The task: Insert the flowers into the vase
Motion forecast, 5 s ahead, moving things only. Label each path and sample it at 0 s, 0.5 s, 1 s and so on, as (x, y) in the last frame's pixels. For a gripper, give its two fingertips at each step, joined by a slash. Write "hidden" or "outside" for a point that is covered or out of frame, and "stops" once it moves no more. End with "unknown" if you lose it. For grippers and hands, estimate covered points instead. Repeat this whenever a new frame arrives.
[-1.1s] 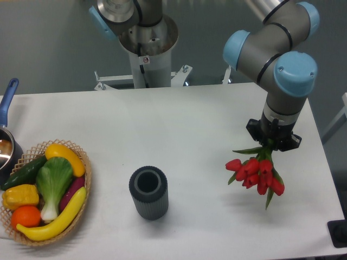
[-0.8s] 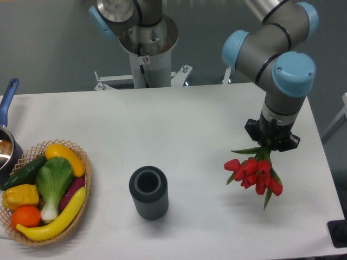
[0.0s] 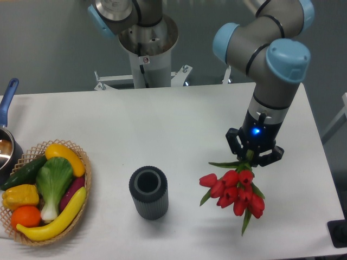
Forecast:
red tulip bouquet: (236, 189) (226, 200) (199, 184) (168, 152) (159, 146) (152, 155) (154, 153) (153, 157) (150, 164) (147, 171) (142, 175)
gripper: (242, 168)/(242, 168) (230, 184)/(230, 184) (198, 176)/(198, 176) (165, 150)/(165, 150) (163, 154)/(163, 154) (146, 163)/(146, 163) (147, 162)/(147, 162) (155, 165)/(155, 165) (149, 171)/(149, 171) (150, 182)/(146, 177) (162, 189)/(139, 161)

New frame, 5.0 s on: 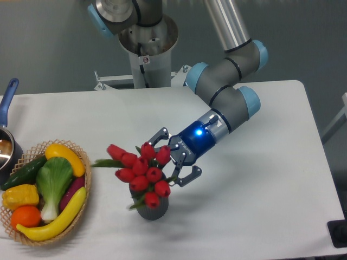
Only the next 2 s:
red tulip bouquet: (142, 175) (130, 173) (131, 168) (131, 163) (132, 160)
dark gray ribbed vase: (149, 193) (150, 194) (150, 189) (150, 183) (150, 180)
gripper: (162, 189)/(139, 161) (168, 189)/(145, 161) (216, 175)/(187, 152) (270, 170)/(237, 154) (300, 154)/(267, 142)

